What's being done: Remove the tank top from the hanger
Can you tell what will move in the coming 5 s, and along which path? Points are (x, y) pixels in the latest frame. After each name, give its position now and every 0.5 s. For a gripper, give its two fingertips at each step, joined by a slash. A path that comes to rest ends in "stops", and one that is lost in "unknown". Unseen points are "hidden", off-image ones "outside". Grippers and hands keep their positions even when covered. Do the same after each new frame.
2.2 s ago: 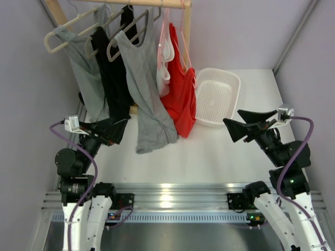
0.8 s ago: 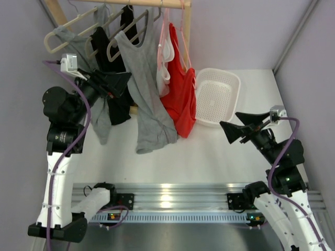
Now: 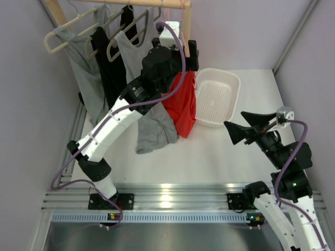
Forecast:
red tank top: (180, 93) (180, 93) (179, 93) (178, 93) (176, 92) (176, 91) (174, 90) (172, 91) (163, 103) (155, 122) (155, 132)
thin pink hanger: (184, 50) (184, 50) (184, 50) (181, 49) (175, 48) (172, 48) (168, 50) (162, 54) (152, 76) (146, 107) (149, 122)
white tank top: hidden hidden (164, 66) (163, 67) (162, 67) (162, 67) (162, 66) (161, 65) (161, 66) (161, 72) (164, 79)
robot's left gripper: (175, 49)/(197, 51) (170, 39)/(194, 41) (162, 34)/(184, 36) (169, 38)/(183, 39) (170, 37)/(174, 38) (174, 38)/(174, 38) (173, 33)/(173, 33) (162, 42)/(162, 42) (150, 69)/(150, 69) (146, 107)/(146, 107) (149, 127)/(149, 127)
robot's right gripper: (225, 120)/(241, 112) (226, 120)/(241, 112) (226, 119)/(242, 111) (226, 119)/(242, 111) (226, 119)/(242, 111) (226, 119)/(242, 111) (226, 119)/(242, 111) (226, 119)/(242, 112) (223, 120)/(238, 112) (212, 123)/(222, 112) (197, 131)/(204, 112)

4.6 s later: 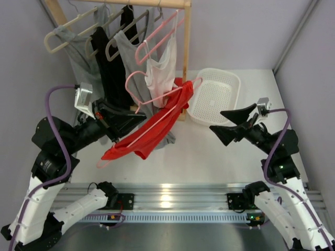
red tank top: (155, 125) (155, 134) (152, 135) (158, 137) (166, 133) (170, 131) (158, 140) (148, 139) (139, 140) (136, 153) (159, 160)
thin pink hanger: (147, 115) (149, 125) (146, 127) (146, 128) (148, 133) (143, 136) (145, 126) (144, 105) (142, 95) (137, 84) (121, 80)
white tank top: (162, 75) (165, 81) (164, 81) (164, 83) (165, 85) (166, 87) (167, 89) (167, 88) (167, 87) (165, 89) (164, 90)
robot's left gripper: (146, 116)/(146, 116) (149, 128)/(149, 128) (144, 131)/(144, 131) (143, 131)/(143, 131) (150, 135)/(150, 135) (142, 143)/(142, 144) (144, 127)/(144, 128) (145, 103)/(145, 103) (139, 94)/(139, 94) (133, 86)/(133, 86) (119, 86)/(119, 87)
robot's right gripper: (210, 125)/(220, 112) (189, 132)/(195, 113) (180, 122)/(187, 107) (185, 117)/(185, 117) (213, 100)/(213, 100) (228, 93)/(228, 93) (183, 123)/(183, 123) (140, 145)/(142, 140) (122, 142)/(126, 133) (103, 169)/(103, 169) (148, 171)/(148, 171)

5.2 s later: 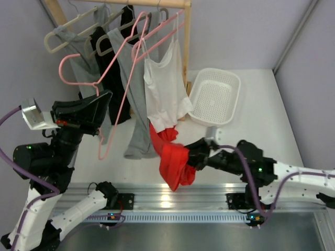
red tank top: (173, 157) (219, 113) (222, 75) (222, 69) (216, 93) (215, 97) (213, 93) (215, 97) (216, 100) stops
thin pink hanger: (113, 83) (123, 90) (128, 96) (132, 99) (136, 101) (141, 104) (141, 104) (143, 103) (146, 100) (150, 78) (146, 50)
robot's left gripper: (111, 91)/(111, 91) (123, 95)/(123, 95) (130, 97)/(130, 97) (133, 98)/(133, 98) (135, 99)/(135, 99) (143, 101)/(143, 101) (142, 100)/(142, 100) (144, 99)/(144, 99) (149, 97)/(149, 97) (155, 72)/(155, 72) (151, 37)/(151, 37)
robot's right gripper: (171, 150)/(171, 150) (217, 50)/(217, 50) outside (246, 8)/(246, 8) (221, 58)/(222, 59) (213, 73)/(213, 73) (199, 64)/(199, 64) (211, 72)/(211, 72) (214, 75)/(226, 78) (226, 75)/(240, 78) (226, 75)/(241, 77)

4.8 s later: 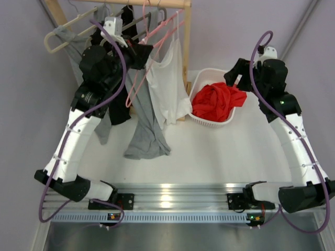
thin pink hanger: (150, 54) (138, 43) (147, 44) (158, 44) (143, 49) (137, 54) (157, 46) (166, 40) (174, 43) (183, 46) (184, 46)
white tank top: (167, 86) (163, 84) (159, 80) (157, 76) (157, 78) (154, 78) stops
thick pink hanger with metal hook: (158, 34) (146, 35) (149, 31) (153, 28) (145, 31) (143, 34) stops
robot's left gripper: (151, 45)/(151, 45) (135, 33)/(135, 33) (135, 31)/(135, 31) (162, 34)/(162, 34) (145, 41)/(145, 41) (139, 44)/(139, 44) (161, 36)/(161, 36) (173, 29)/(173, 29) (181, 31)/(185, 31) (158, 27)/(173, 27) (126, 18)/(147, 19)

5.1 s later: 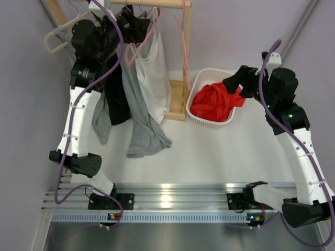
white tank top: (154, 78) (154, 78) (155, 77) (156, 75) (156, 73) (156, 75) (156, 85) (150, 98) (150, 126) (157, 156) (164, 148)
thick pink hanger with metal hook: (144, 34) (144, 34) (145, 33) (147, 32) (146, 31) (145, 35) (144, 52) (137, 77) (140, 103) (145, 123) (148, 127)
robot's left gripper: (127, 17)/(148, 19) (134, 19)/(152, 23) (136, 20)/(150, 23) (145, 24)/(146, 24) (144, 21)/(144, 21) (142, 25)/(142, 25) (141, 49)/(141, 49) (131, 76)/(131, 76) (130, 110)/(130, 110) (132, 128)/(132, 128) (137, 129)/(137, 130)
robot's right gripper: (224, 80)/(240, 81) (223, 81)/(239, 82) (221, 81)/(236, 82) (220, 81)/(235, 82) (219, 81)/(234, 82) (219, 82)/(234, 82) (217, 86)/(231, 86) (211, 95)/(222, 89) (181, 127)/(185, 109) (166, 134)/(170, 118) (182, 120)/(182, 120)

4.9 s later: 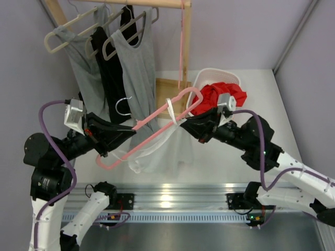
white tank top: (161, 149) (187, 142) (184, 136) (187, 134) (182, 145) (159, 157) (136, 163) (128, 164) (124, 165) (130, 193) (160, 166)
thick pink hanger with metal hook: (148, 127) (150, 130) (150, 132) (151, 133) (149, 130) (146, 113) (142, 97) (142, 90) (142, 84) (127, 72) (118, 77)
robot's left gripper: (136, 129)/(136, 130) (140, 132)/(140, 132) (143, 133)/(143, 134) (143, 134)/(143, 134) (139, 133)/(139, 134) (134, 116)/(134, 116) (131, 101)/(131, 101) (124, 98)/(124, 98) (126, 97)/(126, 98) (111, 91)/(111, 91) (106, 93)/(107, 93)
robot's right gripper: (177, 121)/(177, 121) (207, 112)/(207, 112) (199, 103)/(199, 103) (212, 96)/(212, 96) (208, 104)/(208, 104) (180, 129)/(180, 129) (136, 170)/(142, 150) (121, 165)/(129, 146) (113, 165)/(113, 165) (119, 199)/(119, 199) (153, 158)/(153, 158)

